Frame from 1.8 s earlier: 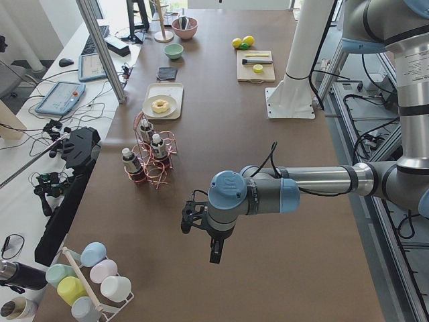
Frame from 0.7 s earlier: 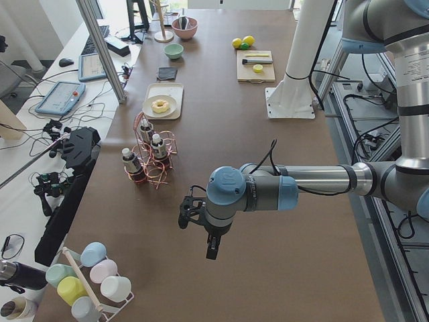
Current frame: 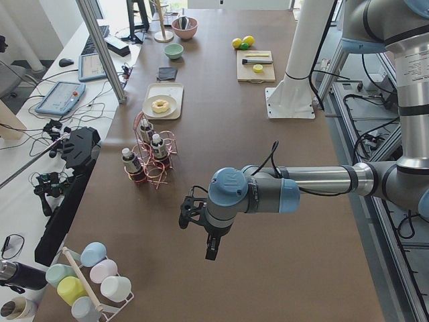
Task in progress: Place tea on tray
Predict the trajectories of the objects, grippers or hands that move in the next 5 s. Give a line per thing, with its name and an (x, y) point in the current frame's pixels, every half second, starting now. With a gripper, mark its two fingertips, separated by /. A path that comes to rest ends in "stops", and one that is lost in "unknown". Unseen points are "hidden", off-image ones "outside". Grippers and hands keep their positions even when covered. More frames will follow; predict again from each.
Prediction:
robot's left gripper: (210, 253)/(215, 227) (210, 252)/(214, 225) (206, 245)/(210, 218) (199, 223)/(204, 198) (181, 190)/(188, 168) (173, 163)/(179, 144) (166, 145)/(172, 129) (160, 143)/(166, 128) (154, 143)/(161, 130) (154, 145)/(160, 133) (154, 144)/(158, 135)

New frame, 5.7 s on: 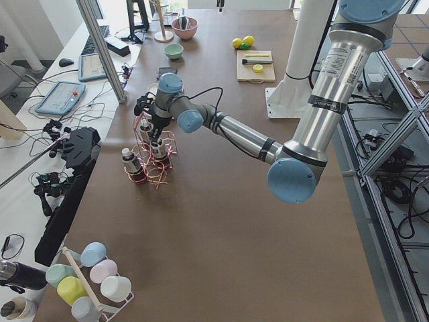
tea bottle with white cap: (160, 150) (158, 139) (157, 127) (175, 113) (195, 97) (215, 82) (219, 86) (221, 88) (224, 90) stops
robot's left gripper: (154, 141)/(157, 136) (149, 130)/(151, 124) (151, 113)/(154, 106) (176, 94)/(177, 88) (201, 78)/(201, 74) (213, 69)/(213, 65) (219, 73)/(219, 70) (223, 76)/(222, 72) (223, 77)/(222, 74) (223, 79)/(222, 73) (220, 77)/(218, 67)
robot's right gripper: (220, 13)/(218, 8) (220, 13)/(218, 8) (220, 13)/(218, 8) (217, 12)/(216, 7) (211, 13)/(210, 9) (208, 17)/(207, 13) (210, 20)/(209, 17) (211, 22)/(210, 19) (213, 23)/(211, 19) stops

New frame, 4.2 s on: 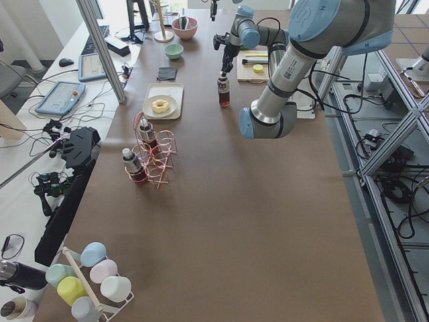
robot's left gripper: (223, 77)/(222, 74) (223, 79)/(222, 72) (215, 79)/(215, 68) (200, 93)/(202, 82) (186, 116)/(190, 103) (181, 123)/(186, 109) (182, 126)/(187, 112) (183, 127)/(188, 113) (186, 132)/(190, 117) (187, 150)/(192, 134) (193, 173)/(200, 154)
robot's right gripper: (213, 23)/(212, 20) (213, 22)/(213, 19) (212, 28)/(213, 27) (213, 43)/(215, 41) (220, 65)/(222, 58) (220, 74)/(222, 67) (223, 79)/(224, 72) (225, 81)/(225, 76) (223, 78)/(223, 75) (209, 67)/(209, 64) (187, 60)/(187, 57)

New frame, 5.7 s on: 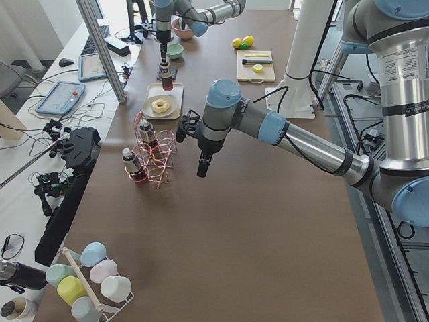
robot's left gripper: (200, 176)/(206, 156) (204, 178)/(210, 158) (205, 179)/(211, 159) (205, 180)/(210, 160) (203, 182)/(208, 162) (198, 188)/(204, 167) (189, 190)/(196, 169) (188, 201)/(194, 180) (200, 226)/(202, 202) (205, 242)/(206, 217) (205, 244)/(206, 217)
robot's right gripper: (164, 63)/(164, 60) (162, 64)/(162, 61) (163, 66)/(163, 62) (163, 66)/(163, 62) (161, 62)/(161, 53) (170, 39)/(169, 32) (192, 15)/(189, 9) (212, 5)/outside (217, 5)/outside (217, 5)/outside (220, 6)/(216, 0)

